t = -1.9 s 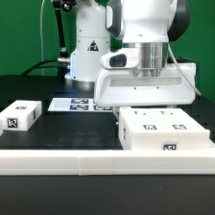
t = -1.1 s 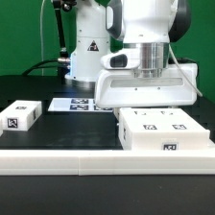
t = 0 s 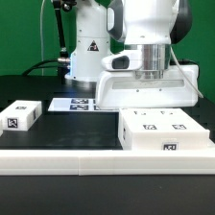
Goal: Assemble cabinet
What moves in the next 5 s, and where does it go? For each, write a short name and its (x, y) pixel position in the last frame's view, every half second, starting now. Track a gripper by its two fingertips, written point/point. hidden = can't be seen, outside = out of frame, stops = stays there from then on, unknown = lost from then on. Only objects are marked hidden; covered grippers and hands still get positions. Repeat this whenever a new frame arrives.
white cabinet body with doors: (161, 130) (161, 128) (161, 122) (161, 120) (159, 118) (158, 115) (157, 112) (152, 110) (149, 110) (151, 112) (152, 114)
gripper: (140, 130)/(152, 130) (145, 130)/(146, 130) (145, 114)/(145, 114) (146, 104)/(146, 104) (146, 99)/(146, 99) (145, 86)/(145, 86) (143, 84)/(143, 84) (142, 79)/(143, 79) (141, 74)/(141, 74) (142, 71)/(142, 71) (142, 69)/(142, 69)

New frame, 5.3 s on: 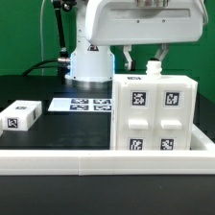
gripper: (135, 70)/(150, 69) (124, 70)/(162, 69) (114, 81)/(154, 80) (96, 82)/(136, 81) (53, 88)/(93, 88) (34, 87)/(75, 88) (4, 96)/(44, 98) outside/(33, 102) outside/(35, 109) outside/(36, 115) (5, 114)/(32, 115)

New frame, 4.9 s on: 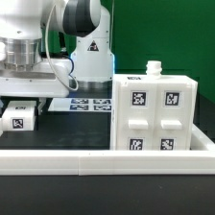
white rectangular cabinet top: (20, 115) (24, 108) (55, 76) (92, 48) (101, 49) (128, 46) (153, 48) (154, 52) (159, 64) stops
gripper: (5, 114)/(32, 115) (9, 107)/(36, 107) (34, 77)/(63, 77) (79, 46)/(111, 46) (84, 48)/(116, 49) (107, 44)/(141, 45) (128, 47)/(165, 48) (131, 51)/(168, 52) (134, 62)/(170, 63) stops

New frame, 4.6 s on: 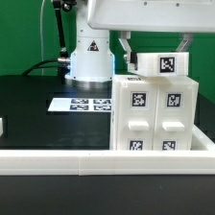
white cabinet body with doors: (153, 116) (155, 116) (156, 116) (158, 116) (159, 116) stops
white rectangular cabinet top: (159, 64) (158, 64) (157, 64) (159, 64) (161, 65) (163, 65) stops
gripper: (134, 62)/(171, 63) (134, 62)/(171, 63) (139, 63)/(175, 65) (148, 63)/(174, 66) (153, 62)/(172, 66) (153, 51)/(180, 53) (154, 48)/(188, 49) (146, 49)/(199, 49) (144, 50)/(200, 48) (148, 52)/(191, 48) (152, 53)/(181, 49)

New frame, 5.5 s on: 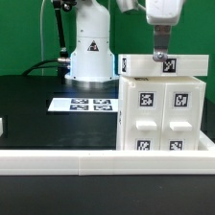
white cabinet body with doors: (160, 116) (160, 116) (160, 116) (160, 116) (160, 116) (160, 116) (160, 116) (164, 116) (167, 116) stops
white rectangular cabinet top: (163, 65) (164, 65) (164, 66) (164, 66) (164, 67) (165, 67) (163, 67) (165, 68) (168, 68) stops
gripper: (160, 60)/(160, 55) (161, 66)/(151, 61) (157, 67)/(152, 63) (152, 66)/(157, 63) (144, 65)/(168, 65) (142, 64)/(176, 66) (143, 64)/(180, 67) (151, 65)/(186, 68) (161, 66)/(188, 67) (159, 55)/(198, 53) (157, 54)/(204, 51)

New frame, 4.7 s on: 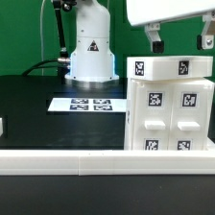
white rectangular cabinet top: (169, 68) (169, 68) (169, 68) (169, 68) (169, 68) (169, 68) (169, 68) (169, 68) (171, 67) (173, 67) (174, 66)
gripper: (160, 53)/(200, 49) (156, 50)/(208, 47) (154, 49)/(209, 46) (157, 50)/(197, 50) (164, 47)/(187, 49) (173, 49)/(170, 51) (184, 55)/(159, 55) (179, 63)/(155, 61) (175, 63)/(157, 61) (168, 62)/(162, 62) (164, 59)/(182, 63)

